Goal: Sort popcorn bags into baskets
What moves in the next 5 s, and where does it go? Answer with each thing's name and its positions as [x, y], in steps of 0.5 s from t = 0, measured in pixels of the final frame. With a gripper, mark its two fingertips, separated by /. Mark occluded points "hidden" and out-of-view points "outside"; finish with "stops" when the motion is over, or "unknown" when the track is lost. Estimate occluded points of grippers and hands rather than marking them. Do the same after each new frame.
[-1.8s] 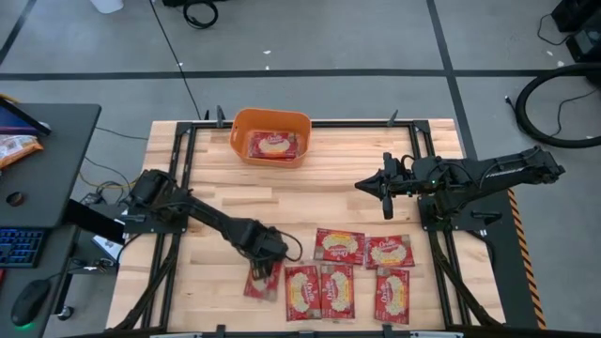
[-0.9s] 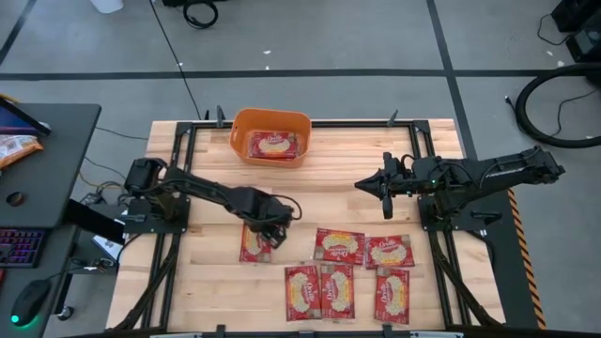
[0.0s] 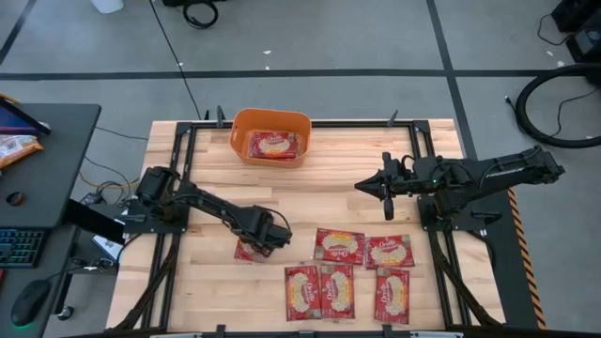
red popcorn bag: [253, 238] [253, 239] [251, 239] [251, 236] [253, 215] [268, 158] [273, 144] stops
robot's left gripper: [243, 233]/[254, 241] [257, 233]/[265, 239] [258, 236]/[272, 244] [259, 240]/[261, 242] [262, 226]/[263, 227] [270, 162]/[270, 164] [270, 141]/[270, 143] [276, 140]/[278, 151] [298, 227]/[297, 237] [300, 251]/[302, 261] [312, 260]/[314, 272]
robot's right gripper: [355, 186]/[355, 185] [355, 186]/[355, 186] [354, 185]/[354, 185] [354, 185]/[354, 185] [354, 185]/[354, 184] [354, 184]/[354, 184] [354, 178]/[354, 177] [355, 174]/[355, 173] [355, 191]/[355, 191] [356, 222]/[356, 221] [355, 225]/[355, 224]

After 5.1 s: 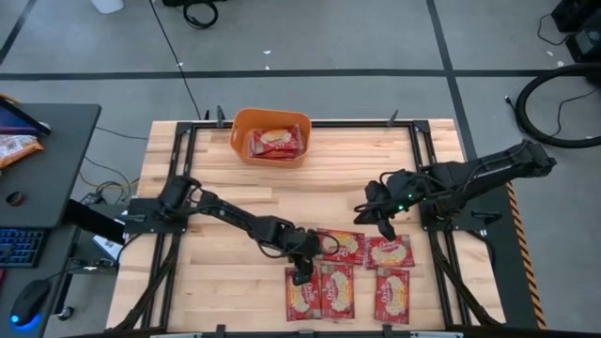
red popcorn bag: [302, 293] [301, 293] [289, 243] [288, 158] [286, 127] [275, 140] stops
red popcorn bag: [339, 246] [339, 246] [339, 246] [339, 246] [339, 246] [339, 246] [339, 246] [339, 246] [339, 246] [329, 245] [307, 242]
robot's left gripper: [311, 260]/[313, 272] [308, 270]/[308, 272] [296, 226]/[296, 226] [293, 143]/[293, 144] [272, 114]/[272, 114] [255, 123]/[256, 123] [283, 150]/[286, 155] [297, 192]/[299, 200] [299, 215]/[302, 225] [290, 228]/[292, 238] [289, 229]/[290, 240]
robot's right gripper: [355, 223]/[355, 223] [356, 222]/[356, 221] [354, 217]/[354, 216] [349, 210]/[349, 209] [349, 209]/[349, 208] [348, 208]/[348, 207] [349, 209]/[349, 208] [356, 212]/[356, 211] [359, 236]/[360, 233] [361, 256]/[361, 254] [319, 233]/[319, 231]

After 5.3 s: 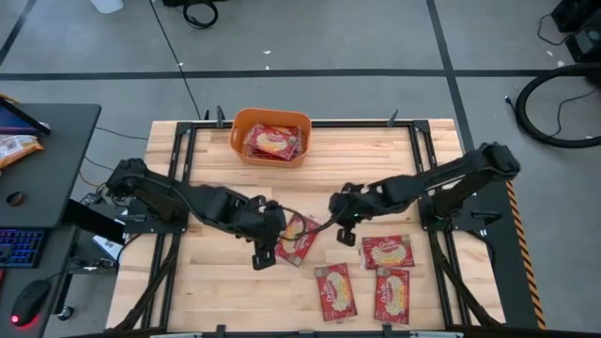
red popcorn bag: [297, 238] [297, 238] [297, 238] [296, 238] [290, 235] [271, 221] [272, 221] [274, 221] [278, 202] [280, 159] [276, 136]
robot's left gripper: [276, 234]/[278, 244] [290, 240]/[294, 248] [309, 239]/[316, 247] [304, 228]/[315, 238] [289, 231]/[298, 242] [272, 220]/[280, 232] [274, 228]/[284, 239] [272, 227]/[276, 234] [276, 224]/[276, 225] [271, 164]/[272, 165] [272, 135]/[271, 136]
robot's right gripper: [331, 221]/[331, 219] [359, 199]/[360, 197] [374, 200]/[375, 197] [372, 198]/[372, 195] [366, 192]/[367, 190] [364, 192]/[365, 189] [364, 192]/[364, 189] [364, 196]/[364, 193] [364, 197]/[364, 194] [362, 197]/[362, 194] [360, 180]/[361, 177]

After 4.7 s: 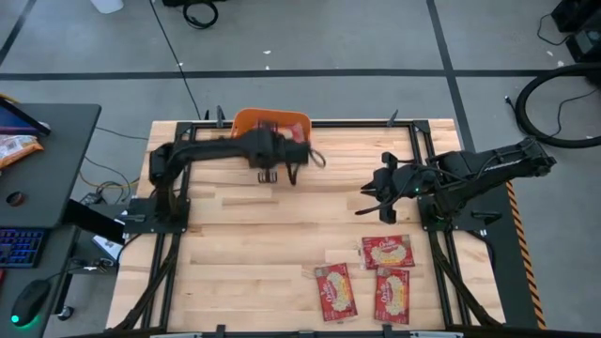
red popcorn bag: [335, 292] [335, 292] [335, 292] [335, 292] [335, 292] [328, 280] [311, 248] [307, 241] [308, 240] [307, 239] [304, 236]
robot's left gripper: [268, 148]/[268, 149] [268, 136]/[268, 138] [275, 141]/[276, 151] [314, 212]/[315, 223] [332, 270]/[335, 281] [319, 266]/[325, 275] [302, 225]/[308, 233] [303, 234]/[299, 246] [298, 233]/[292, 248] [295, 233]/[288, 246] [297, 238]/[294, 244]
robot's right gripper: [361, 192]/[361, 189] [360, 173]/[361, 170] [360, 180]/[360, 177] [369, 201]/[369, 199] stops

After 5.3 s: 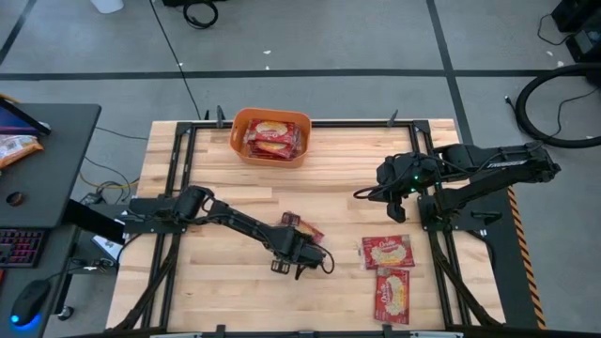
red popcorn bag: [300, 233] [290, 185] [275, 131] [269, 134] [265, 131] stops
red popcorn bag: [388, 252] [388, 252] [388, 252] [388, 252] [388, 252] [388, 252] [388, 252] [384, 250] [363, 240] [354, 237] [354, 237]
red popcorn bag: [392, 296] [392, 296] [392, 296] [392, 296] [392, 296] [392, 296] [392, 296] [388, 294] [368, 286] [361, 283] [361, 283]
robot's left gripper: [288, 239]/[288, 240] [279, 194]/[279, 194] [268, 145]/[268, 145] [261, 129]/[263, 133] [287, 172]/[290, 178] [294, 188]/[298, 196] [284, 183]/[288, 191] [270, 175]/[273, 184] [266, 180]/[268, 189] [265, 182]/[267, 191] [258, 185]/[260, 195]
robot's right gripper: [369, 200]/[369, 198] [365, 198]/[365, 195] [362, 192]/[362, 189] [362, 185]/[362, 182] [369, 220]/[369, 217] [391, 250]/[390, 247] [395, 272]/[395, 266] [390, 278]/[390, 261] [366, 268]/[367, 252] [333, 232]/[336, 219] [360, 251]/[358, 238]

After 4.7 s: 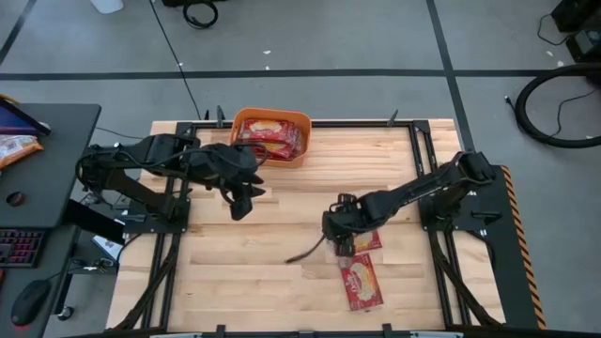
robot's left gripper: [263, 182]/[266, 192] [257, 186]/[260, 196] [258, 184]/[261, 193] [258, 184]/[261, 193] [263, 181]/[266, 191] [281, 208]/[284, 216] [288, 207]/[293, 214] [291, 206]/[296, 213] [293, 205]/[298, 210] [293, 206]/[298, 212] [296, 213]/[300, 221]
robot's right gripper: [335, 237]/[336, 224] [370, 257]/[368, 243] [376, 254]/[375, 241] [370, 246]/[369, 237] [368, 249]/[368, 248] [364, 248]/[364, 245] [347, 254]/[345, 239] [341, 252]/[338, 235] [338, 250]/[336, 234] [341, 245]/[340, 239] [342, 246]/[342, 245]

